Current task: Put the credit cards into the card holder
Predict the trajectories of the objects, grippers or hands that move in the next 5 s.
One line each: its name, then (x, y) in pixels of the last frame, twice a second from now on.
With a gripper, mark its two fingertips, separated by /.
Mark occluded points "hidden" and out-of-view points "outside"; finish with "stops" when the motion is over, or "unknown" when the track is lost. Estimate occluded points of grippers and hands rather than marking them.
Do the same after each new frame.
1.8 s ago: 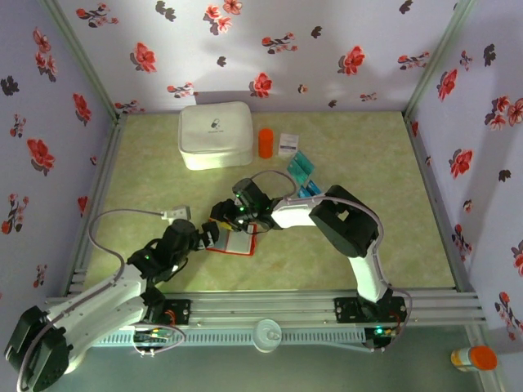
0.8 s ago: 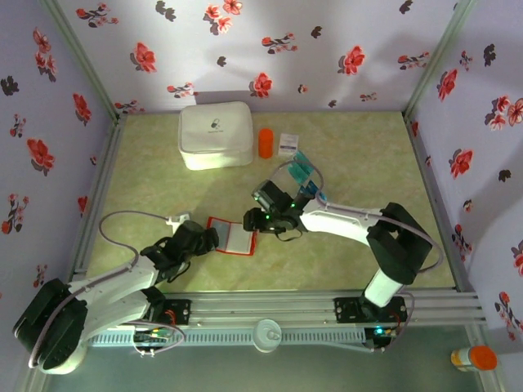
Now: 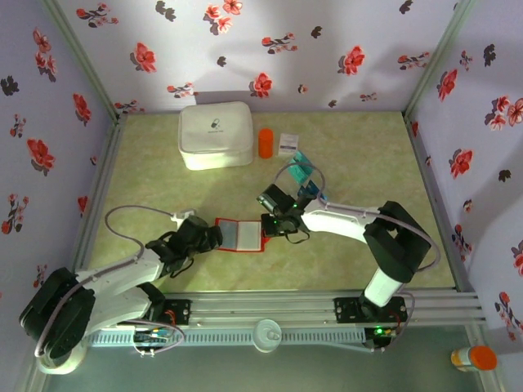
robot's right gripper: (270, 229)/(271, 229) (271, 227)/(278, 226) (258, 219)/(261, 219) (236, 229)/(236, 229) (233, 230)/(233, 230) (232, 232)/(232, 232) (232, 232)/(232, 232) (232, 231)/(233, 231) (232, 230)/(233, 230) (232, 231)/(233, 231) (237, 213)/(239, 214)

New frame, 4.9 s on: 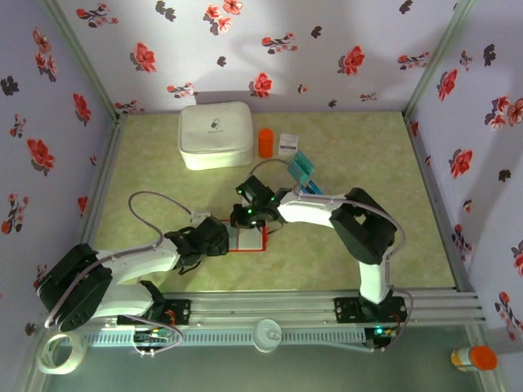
blue credit card: (308, 199) (308, 199) (308, 199) (308, 199) hidden hidden (279, 197) (249, 219) (247, 221) (246, 224) (245, 225)
robot's right gripper: (234, 223)/(235, 223) (280, 192)/(290, 192) (305, 194)/(315, 190) (307, 195)/(314, 192) (308, 196)/(311, 195) (304, 194)/(305, 194) (278, 196)/(279, 196) (251, 219)/(251, 219) (249, 224)/(249, 224) stops

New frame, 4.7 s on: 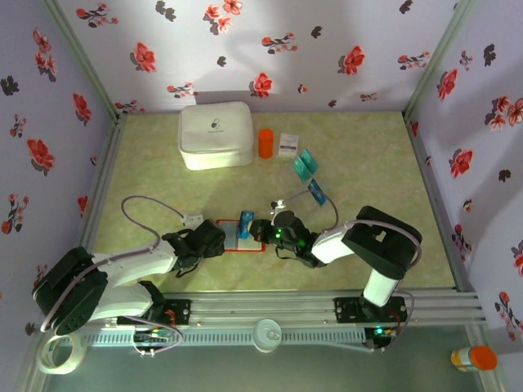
blue credit card: (245, 225) (244, 225) (244, 229) (244, 232) (244, 234) (244, 235) (242, 236) (240, 235) (237, 235) (232, 235) (230, 235)
robot's right gripper: (250, 225)/(250, 225) (250, 226)/(250, 226) (249, 229)/(249, 229) (250, 233)/(250, 233) (248, 234)/(248, 235) (248, 237)/(249, 237) (246, 237)/(246, 237) (245, 234)/(254, 236) (248, 228)/(250, 228) (238, 232)/(240, 232) (238, 230)/(239, 230)

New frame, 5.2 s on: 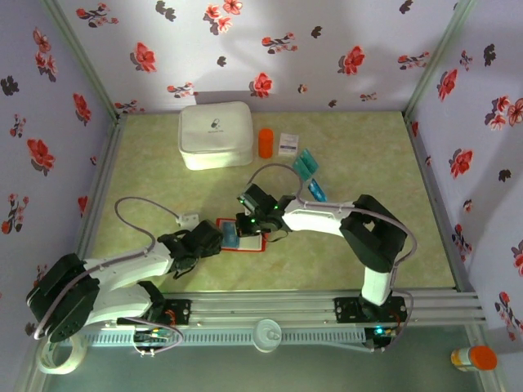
robot's left gripper: (183, 244)/(212, 239) (182, 246)/(211, 241) (182, 246)/(211, 241) (181, 244)/(210, 238) (177, 246)/(206, 239) (178, 240)/(207, 233) (195, 228)/(225, 223) (208, 231)/(237, 228) (208, 235)/(237, 232) (209, 237)/(238, 234) (214, 236)/(241, 232)
robot's right gripper: (239, 230)/(240, 230) (241, 234)/(241, 234) (237, 234)/(237, 234) (240, 231)/(240, 231) (240, 228)/(240, 228) (250, 230)/(250, 230) (267, 230)/(267, 230) (260, 221)/(261, 221) (258, 226)/(258, 226) (252, 228)/(252, 228) (251, 227)/(251, 227)

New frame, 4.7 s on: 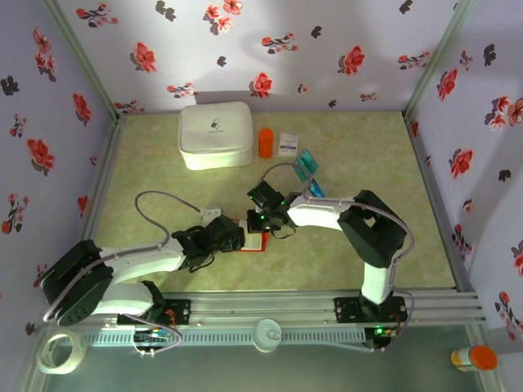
robot's left gripper: (210, 237)/(238, 234) (216, 237)/(243, 235) (215, 241)/(240, 239) (216, 241)/(238, 239) (216, 241)/(238, 239) (216, 241)/(238, 239) (207, 235)/(235, 232) (185, 231)/(213, 224) (184, 232)/(212, 224) (188, 233)/(216, 226) (194, 230)/(222, 224)
robot's right gripper: (251, 228)/(252, 227) (249, 227)/(250, 227) (248, 228)/(249, 228) (243, 225)/(254, 225) (242, 224)/(259, 226) (240, 224)/(254, 226) (230, 222)/(245, 226) (214, 220)/(230, 224) (214, 221)/(230, 226) (219, 203)/(234, 209) (238, 210)/(253, 215)

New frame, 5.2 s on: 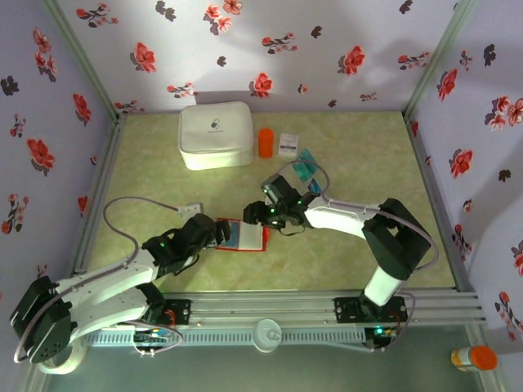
robot's left gripper: (195, 230)/(223, 224) (203, 236)/(231, 232) (213, 237)/(241, 235) (215, 238)/(243, 237) stops
robot's right gripper: (247, 218)/(260, 221) (255, 223)/(260, 223) (251, 225)/(255, 225) (248, 225)/(252, 225) (249, 224)/(253, 224) (247, 226)/(251, 226) (263, 225)/(264, 226) (258, 223)/(259, 223) (252, 226)/(252, 226) stops

